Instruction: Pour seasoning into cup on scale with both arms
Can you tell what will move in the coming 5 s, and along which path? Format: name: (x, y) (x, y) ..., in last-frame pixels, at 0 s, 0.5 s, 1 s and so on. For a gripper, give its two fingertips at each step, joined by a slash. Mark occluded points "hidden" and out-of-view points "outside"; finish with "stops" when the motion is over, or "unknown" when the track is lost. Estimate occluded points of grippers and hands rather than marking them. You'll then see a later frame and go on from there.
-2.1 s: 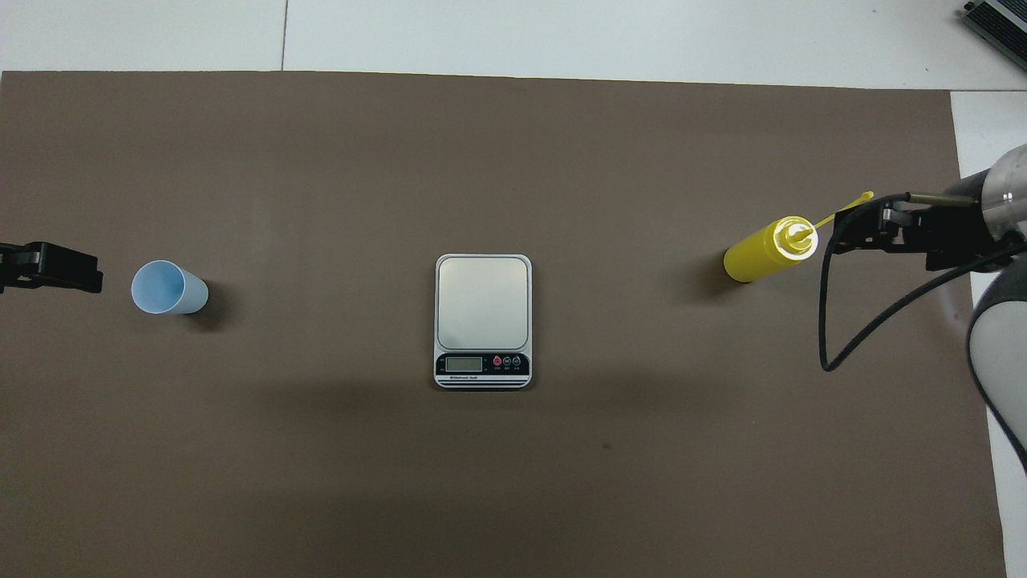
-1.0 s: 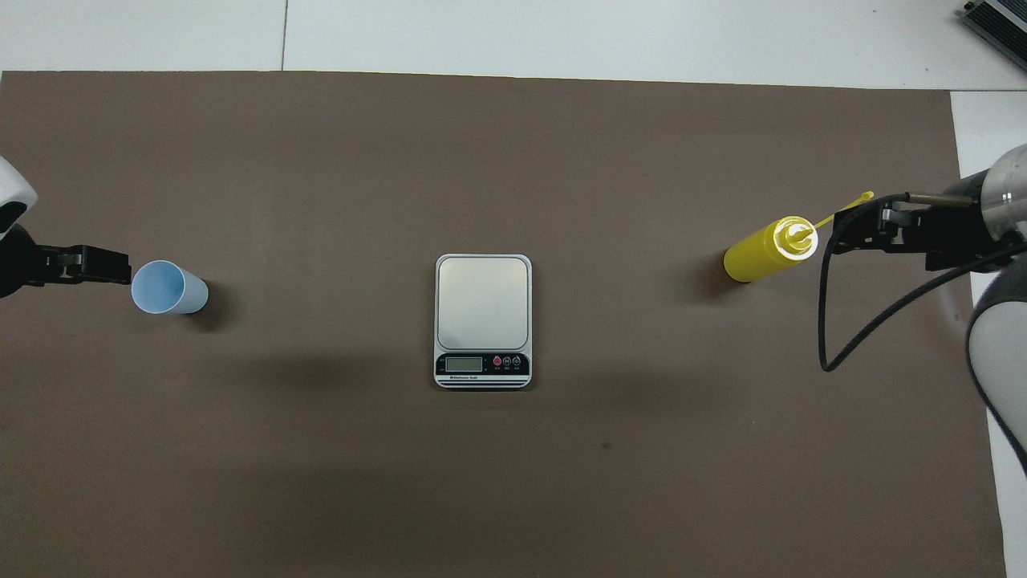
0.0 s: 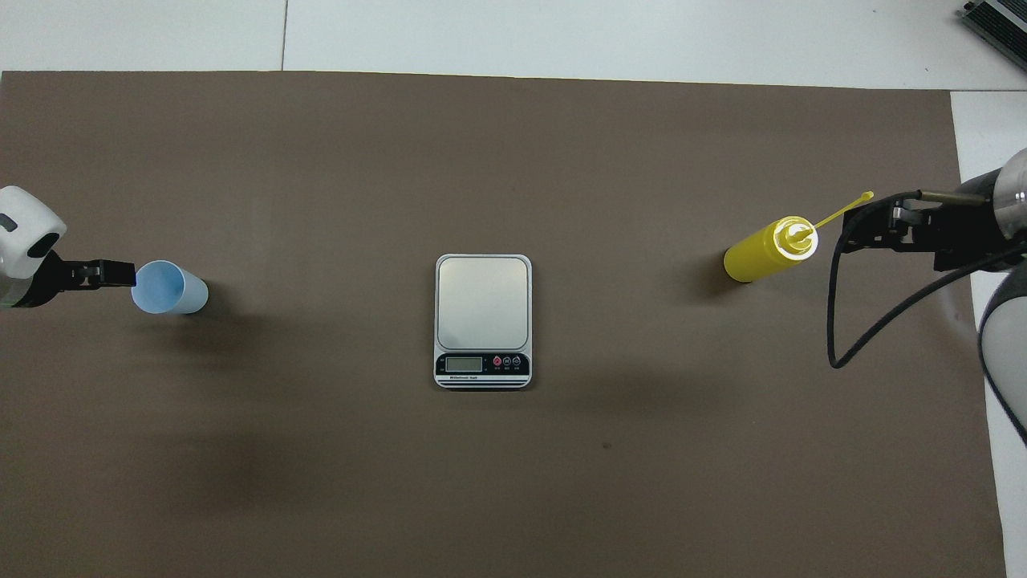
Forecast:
blue plastic cup: (170, 289) (170, 289) (170, 289) (170, 288) (169, 286) (171, 280) (182, 263) (199, 243) (296, 227) (362, 241) (383, 250)
robot's left gripper: (128, 277)/(63, 284) (140, 278)/(77, 285) (155, 276)/(94, 281) (154, 277)/(100, 281) (148, 275)/(119, 280) (143, 275)/(135, 277) (145, 272)/(142, 273) (161, 245)/(158, 245) (276, 232)/(274, 234) (338, 252)/(336, 254) (386, 274)/(384, 276)

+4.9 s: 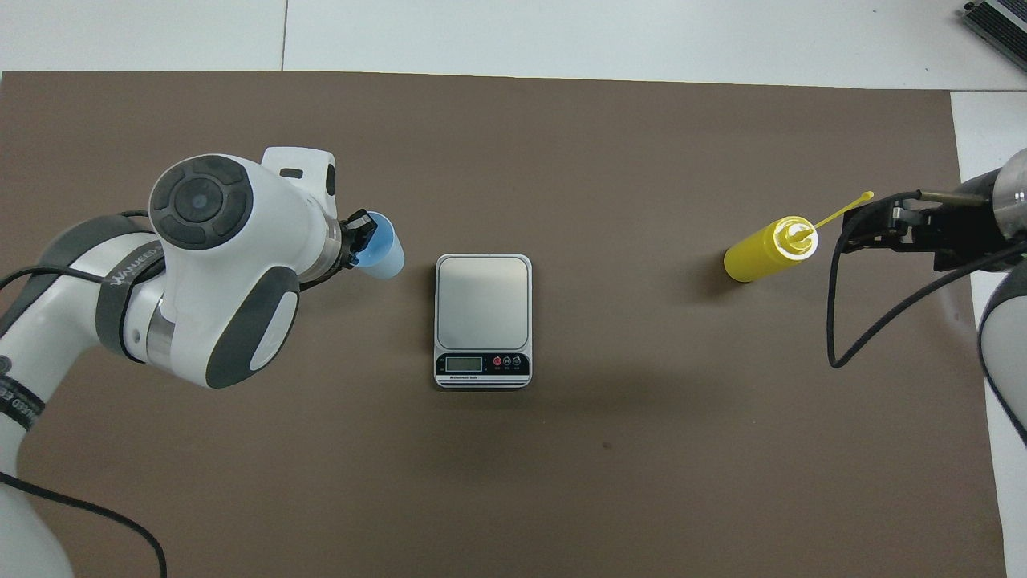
blue plastic cup: (375, 246) (431, 277) (446, 275) (448, 273) hidden hidden (462, 271) stops
robot's left gripper: (380, 271)/(378, 273) (400, 285)/(398, 287) (414, 286)/(412, 288) (432, 279)/(430, 281) (433, 274)/(431, 276) (437, 266)/(419, 285) (424, 241)/(401, 267) (376, 220)/(347, 245) (267, 185)/(232, 207) (113, 195)/(70, 214) (66, 244)/(5, 254)
robot's right gripper: (938, 257)/(849, 241) (938, 257)/(849, 241) (938, 257)/(849, 241) (938, 257)/(849, 241) (938, 257)/(849, 241) (938, 257)/(849, 241) (938, 257)/(849, 241) (938, 257)/(849, 241) (938, 259)/(849, 243) (941, 283)/(850, 267) (964, 273)/(877, 268)

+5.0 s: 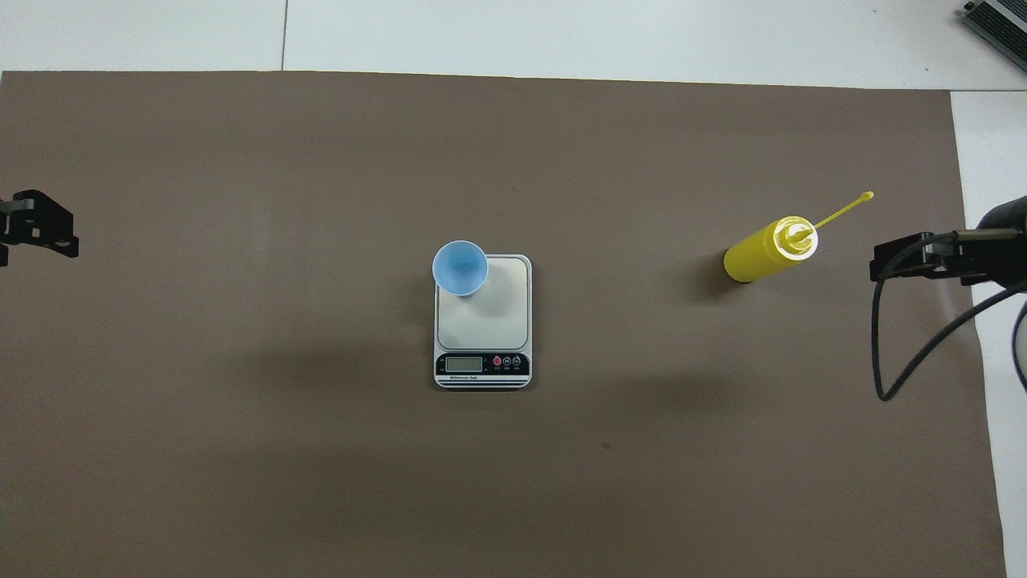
yellow squeeze bottle: (769, 250) (769, 250) (769, 250) (769, 250) (769, 250) (768, 250) (763, 247) (760, 244) (745, 226) (714, 197) (648, 178)
robot's left gripper: (66, 245)/(4, 255) (86, 265)/(14, 273) (100, 283)/(20, 291) (97, 274)/(16, 282) (89, 261)/(5, 268) (101, 262)/(16, 267) (103, 260)/(18, 262) stops
robot's right gripper: (965, 273)/(878, 269) (950, 273)/(888, 289) (908, 270)/(871, 302) (869, 257)/(839, 292) (823, 249)/(796, 290) (779, 243)/(754, 285) (761, 227)/(735, 269) (754, 226)/(734, 257) (740, 208)/(722, 233) (702, 178)/(680, 202) (649, 167)/(624, 195)

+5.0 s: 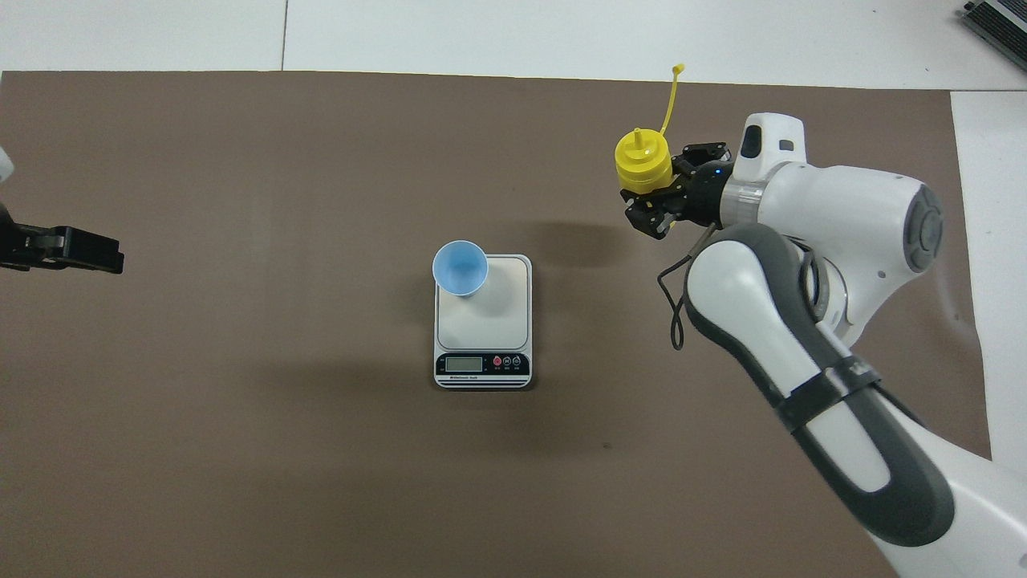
yellow squeeze bottle: (647, 178) (607, 186) (590, 204) (588, 197) (562, 201) (564, 191) (558, 196) (553, 198) (552, 198) (549, 204) (558, 200)
robot's right gripper: (648, 167)/(623, 195) (616, 167)/(592, 199) (594, 181)/(578, 216) (585, 171)/(581, 205) (550, 181)/(559, 212) (547, 175)/(563, 203) (535, 185)/(552, 212) (535, 184)/(552, 211) (535, 184)/(552, 211) (535, 187)/(546, 216) (554, 176)/(553, 208)

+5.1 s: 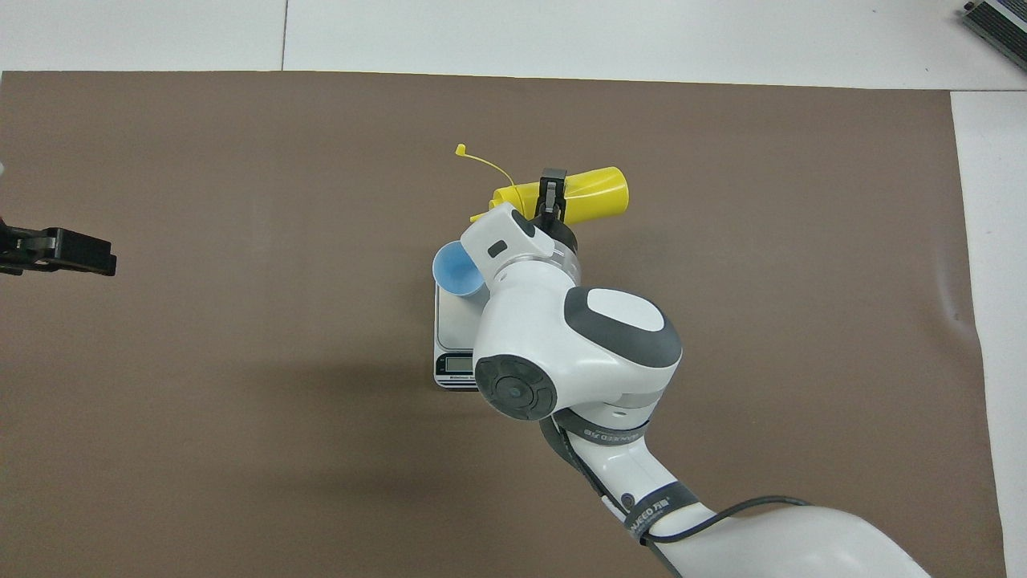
yellow squeeze bottle: (560, 199) (562, 205) (571, 197) (587, 178) (613, 160) (628, 157) (655, 155) (703, 159) (746, 194) (765, 220) (780, 236)
robot's right gripper: (556, 177)/(553, 210) (569, 182)/(555, 215) (578, 176)/(556, 206) (592, 166)/(561, 190) (630, 145)/(595, 164) (636, 145)/(600, 162) (661, 146)/(626, 164) (707, 143)/(677, 162) (739, 182)/(715, 205) (761, 210)/(739, 233) (783, 229)/(762, 252)

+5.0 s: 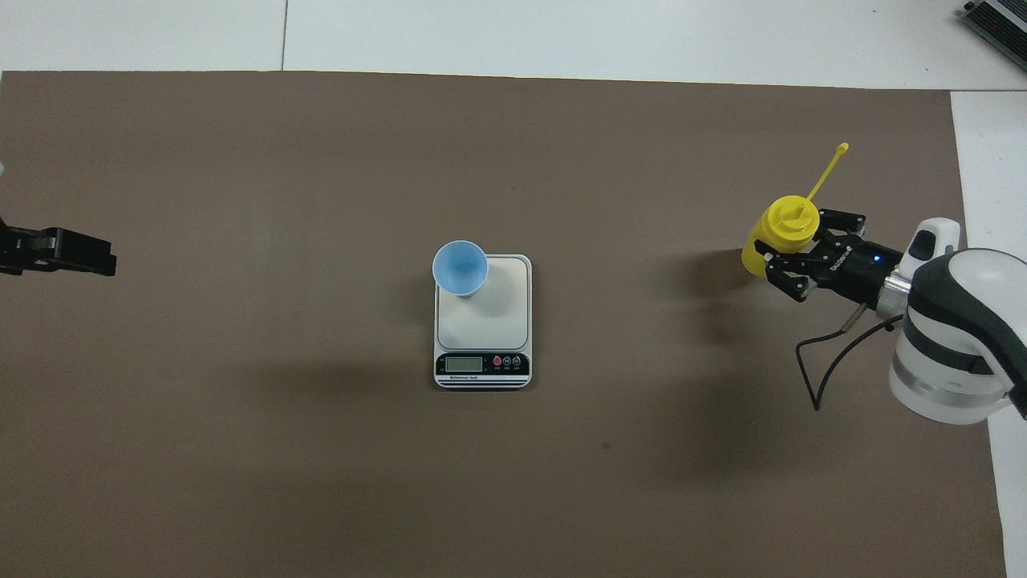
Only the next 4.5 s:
yellow squeeze bottle: (780, 236) (788, 255) (789, 262) (792, 266) stops
robot's right gripper: (783, 229)/(762, 252) (784, 236)/(763, 259) (789, 241)/(763, 271) (808, 234)/(771, 275) (834, 265)/(797, 308) (882, 284)/(847, 329) (925, 284)/(882, 324) (913, 285)/(846, 302) (932, 262)/(849, 250) (951, 253)/(861, 241)

